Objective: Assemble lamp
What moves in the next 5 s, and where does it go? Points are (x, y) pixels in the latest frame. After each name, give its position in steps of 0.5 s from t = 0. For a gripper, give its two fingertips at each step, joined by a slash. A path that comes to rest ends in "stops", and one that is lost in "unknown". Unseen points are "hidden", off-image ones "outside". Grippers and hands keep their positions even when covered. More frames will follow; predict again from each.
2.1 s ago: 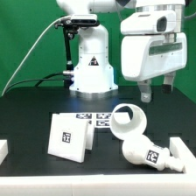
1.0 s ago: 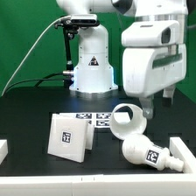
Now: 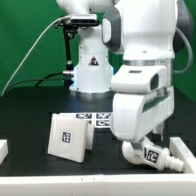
white lamp bulb: (150, 153) (150, 155) (146, 155) (130, 106) (118, 101) (73, 79) (66, 91) (56, 108) (49, 115) (45, 119) (42, 122)
gripper: (141, 154)/(155, 142) (145, 172)/(158, 157) (148, 167)/(154, 160) (132, 113)/(137, 109) (123, 107)/(127, 104) (81, 87)/(78, 85) (76, 91)/(68, 89) (67, 113)/(57, 109) (58, 116)/(47, 111) (54, 121)/(44, 116) (49, 126)/(38, 121)

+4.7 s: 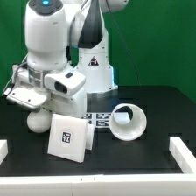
white lamp bulb: (45, 120) (40, 123) stops
gripper: (54, 121)/(43, 117) (49, 126)/(38, 121) (54, 128)/(33, 119) (54, 129)/(32, 118) (53, 117)/(30, 107) (65, 103)/(42, 91) (68, 99)/(43, 89) (72, 103)/(47, 92) (71, 103)/(47, 92) (70, 105)/(46, 93) (69, 107)/(45, 95)

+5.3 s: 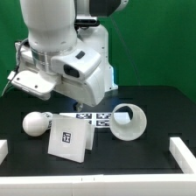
gripper: (75, 108)/(49, 97) (78, 109)/(52, 99) (88, 114)/(62, 103) (90, 113)/(63, 101) (90, 111)/(63, 98) (93, 115)/(66, 102) (94, 111)/(67, 98) (96, 110)/(67, 98) (102, 116)/(73, 104) (112, 119)/(83, 108) (113, 120)/(84, 108)

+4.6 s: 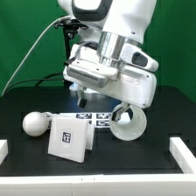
gripper: (113, 119)/(84, 108) (113, 120)/(84, 108) (107, 122)/(81, 105) (113, 121)/(83, 114) (111, 122)/(81, 116) (101, 126)/(71, 118) (102, 132)/(73, 124) (94, 137)/(65, 129) (93, 141)/(64, 134) (89, 140)/(68, 135) (88, 140)/(69, 135)

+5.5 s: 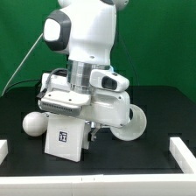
white square lamp base: (67, 137) (70, 131) (74, 126) (77, 121) (84, 120) (92, 119) (85, 123) (79, 126) (79, 129) stops
gripper: (88, 140)/(69, 135) (83, 137)/(67, 131) (90, 133)/(86, 126) (88, 134)/(91, 126) (80, 129)/(96, 124) (83, 130)/(103, 126) (65, 134)/(86, 130) (63, 139)/(84, 135) (61, 140)/(89, 135) (60, 140)/(92, 134) (63, 133)/(96, 128)

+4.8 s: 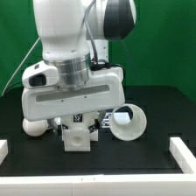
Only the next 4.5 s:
gripper: (61, 134)/(94, 128) (63, 133)/(97, 128) (51, 131)/(85, 127) (57, 131)/(90, 127) (64, 131)/(97, 131) (60, 130)/(93, 130) (63, 134)/(97, 132) (64, 132)/(97, 131) (64, 132)/(96, 131) (66, 136)/(93, 135)

